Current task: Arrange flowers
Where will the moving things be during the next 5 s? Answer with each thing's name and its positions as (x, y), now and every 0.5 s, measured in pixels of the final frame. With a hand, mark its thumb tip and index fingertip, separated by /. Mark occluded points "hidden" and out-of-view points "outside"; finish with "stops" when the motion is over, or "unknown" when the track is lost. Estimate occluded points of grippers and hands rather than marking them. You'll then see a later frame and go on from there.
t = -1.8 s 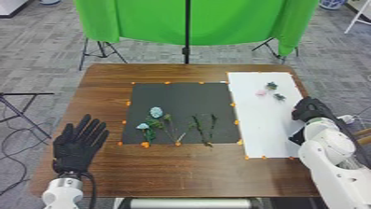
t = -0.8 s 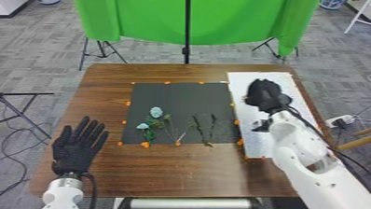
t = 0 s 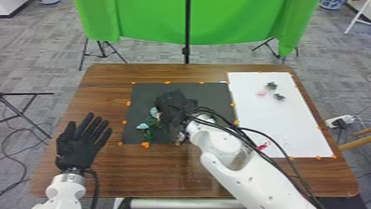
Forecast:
pink flower head: (262, 93) (262, 93) (262, 93) hidden (262, 93) hidden hidden (203, 103) (188, 116) (178, 124) (181, 126)
right hand: (161, 119)/(158, 112) (159, 120)/(155, 112) (163, 120)/(159, 107) (217, 99)/(217, 81) (255, 92)/(257, 75) (260, 99)/(262, 88) (258, 101)/(259, 94) (226, 104)/(225, 97) (188, 118)/(185, 111) (180, 127)/(175, 118) (184, 127)/(178, 113)

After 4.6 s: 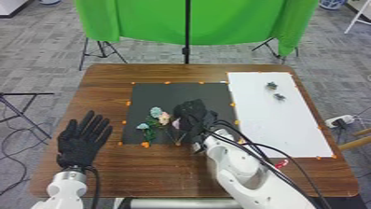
blue-grey flower head: (279, 97) (279, 97) hidden hidden hidden (272, 102) hidden (192, 125) (192, 125) hidden hidden
right hand: (180, 127)/(175, 117) (185, 127)/(179, 111) (249, 92)/(252, 76) (259, 96)/(262, 84) (270, 101)/(272, 92) (261, 103)/(262, 96) (218, 105)/(218, 97) (208, 117)/(206, 106) (195, 123)/(196, 110) (192, 128)/(190, 119) (195, 124)/(193, 115)

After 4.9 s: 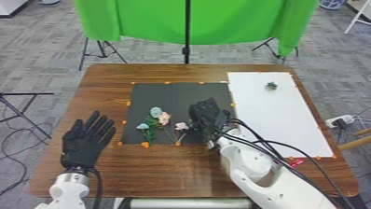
dark teal flower head: (271, 86) (271, 86) (271, 86) (271, 86) hidden hidden hidden hidden hidden (223, 120) (223, 122)
right hand: (193, 125)/(191, 117) (202, 116)/(200, 108) (206, 117)/(203, 108) (215, 114)/(212, 100) (246, 94)/(248, 75) (261, 95)/(265, 76) (267, 92)/(269, 84) (265, 94)/(267, 87) (232, 108)/(231, 100) (221, 122)/(222, 111) (227, 117)/(228, 102)

